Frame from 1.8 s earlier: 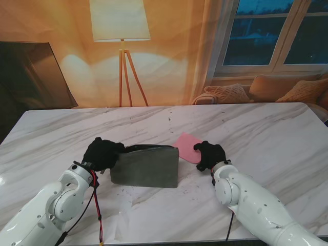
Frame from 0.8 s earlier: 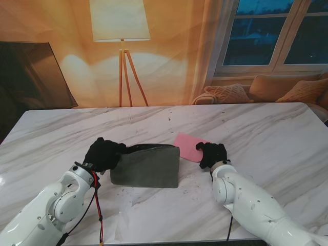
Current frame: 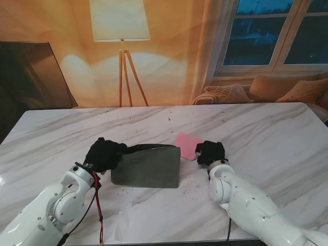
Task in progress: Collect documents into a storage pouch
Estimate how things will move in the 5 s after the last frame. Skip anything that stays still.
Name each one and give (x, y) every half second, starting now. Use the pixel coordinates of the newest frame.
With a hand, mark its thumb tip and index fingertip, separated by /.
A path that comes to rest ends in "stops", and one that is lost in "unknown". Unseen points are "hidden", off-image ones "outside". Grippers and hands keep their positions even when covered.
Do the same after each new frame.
gray zippered pouch: (146, 166) (147, 166) (148, 166) (148, 166) (149, 167) (153, 163) (158, 156) (163, 157) (166, 161) (168, 164) (170, 167)
pink and blue paper sheets: (194, 148) (196, 146) (203, 138) (203, 133) (200, 123) (192, 116) (184, 112) (175, 117) (169, 123) (168, 126) (167, 129)
left robot hand: (125, 153)/(128, 149) (126, 153)/(129, 149) (127, 152)/(129, 149) (126, 153)/(129, 149) (127, 153)/(129, 150) (128, 150)/(131, 146) (132, 145)/(135, 141) (137, 144)/(140, 141) (141, 147)/(145, 143) (144, 148)/(147, 145) (146, 149)/(150, 146)
right robot hand: (198, 159)/(196, 151) (199, 152)/(198, 145) (203, 135)/(204, 129) (206, 122)/(207, 116) (206, 111)/(209, 104) (201, 103)/(206, 96) (196, 99)/(202, 93) (188, 103)/(195, 97) (183, 108)/(189, 102) (181, 111)/(187, 105) (179, 114)/(185, 108)

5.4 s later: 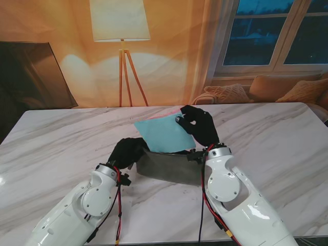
gray zippered pouch: (171, 166) (169, 165) (168, 165) (168, 165) (168, 164) (167, 164) stops
pink and blue paper sheets: (165, 133) (166, 138) (168, 141) (169, 141) (170, 141) (170, 141) (171, 142) (170, 142) (170, 144) (171, 147) (171, 149)
right robot hand: (177, 119)/(182, 112) (180, 124)/(185, 118) (184, 130)/(189, 123) (185, 131)/(189, 123) (184, 130)/(189, 122) (187, 132)/(192, 124) (187, 133)/(192, 125) (184, 132)/(190, 124) (185, 135)/(189, 127) (187, 142)/(189, 133) (188, 146)/(186, 136)

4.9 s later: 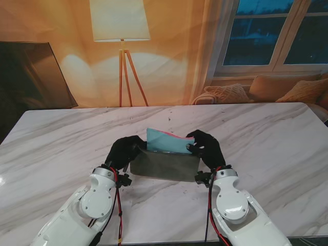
pink and blue paper sheets: (171, 149) (171, 150) (171, 150) (171, 149) (171, 149) (172, 149) (172, 150) (169, 156) (168, 160) stops
right robot hand: (188, 146)/(187, 136) (189, 147)/(184, 135) (188, 143)/(184, 128) (182, 141)/(178, 128) (175, 141)/(172, 130) (173, 140)/(170, 131) (172, 142)/(170, 135) (169, 149)/(166, 142) (167, 153)/(166, 145) (167, 155)/(167, 148) (173, 153)/(171, 149)

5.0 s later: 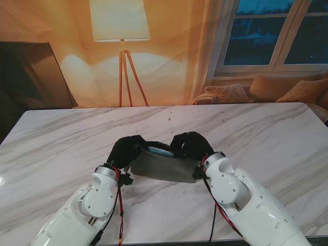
gray zippered pouch: (165, 162) (165, 162) (165, 162) (167, 163) (169, 164) (177, 164) (180, 164) (179, 166) stops
left robot hand: (143, 147)/(147, 144) (142, 147)/(146, 144) (143, 147)/(147, 145) (144, 147)/(148, 145) (145, 147)/(150, 145) (148, 149)/(155, 143) (141, 146)/(149, 136) (138, 148)/(145, 138) (141, 152)/(147, 143) (141, 154)/(148, 145) (139, 157)/(146, 147)
right robot hand: (173, 153)/(171, 149) (178, 149)/(179, 145) (178, 149)/(177, 144) (177, 154)/(174, 146) (175, 159)/(171, 148) (183, 157)/(180, 148) (186, 156)/(183, 148) (186, 158)/(183, 150) stops

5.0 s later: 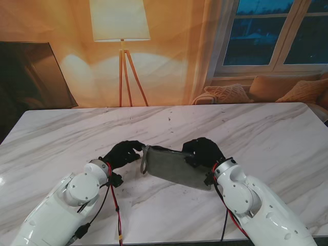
gray zippered pouch: (179, 167) (178, 168) (177, 169) (176, 170) (174, 169) (173, 162) (175, 158) (177, 154) (180, 152) (179, 152) (179, 156)
left robot hand: (139, 157)/(146, 147) (143, 155)/(147, 147) (147, 158)/(152, 149) (150, 160)/(157, 151) (151, 159)/(157, 150) (150, 155)/(155, 146) (152, 151)/(158, 142) (155, 148)/(160, 138) (156, 146)/(160, 136) (156, 146)/(160, 136) (156, 149)/(161, 139)
right robot hand: (186, 159)/(183, 151) (185, 159)/(182, 152) (184, 160)/(181, 153) (182, 161)/(180, 153) (182, 158)/(179, 152) (186, 148)/(183, 141) (178, 158)/(174, 148) (169, 169)/(164, 157) (167, 169)/(163, 159) (168, 169)/(167, 158) (169, 167)/(175, 158)

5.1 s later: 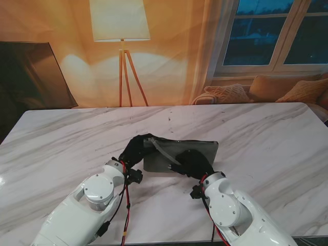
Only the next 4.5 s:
gray zippered pouch: (179, 156) (175, 163) (176, 165) (174, 163) (173, 163) (172, 163) (172, 163) (169, 163) stops
left robot hand: (156, 149)/(161, 139) (157, 156)/(157, 146) (158, 159)/(153, 146) (156, 157)/(151, 145) (155, 156)/(151, 144) (155, 154)/(152, 143) (154, 154)/(151, 142) (151, 156)/(148, 144) (151, 152)/(149, 141) (150, 149)/(150, 141)
right robot hand: (170, 167)/(176, 158) (173, 153)/(183, 148) (178, 138)/(189, 139) (178, 136)/(188, 137) (181, 132)/(192, 134) (185, 129)/(196, 133) (186, 130)/(196, 133) (176, 135)/(187, 138) stops

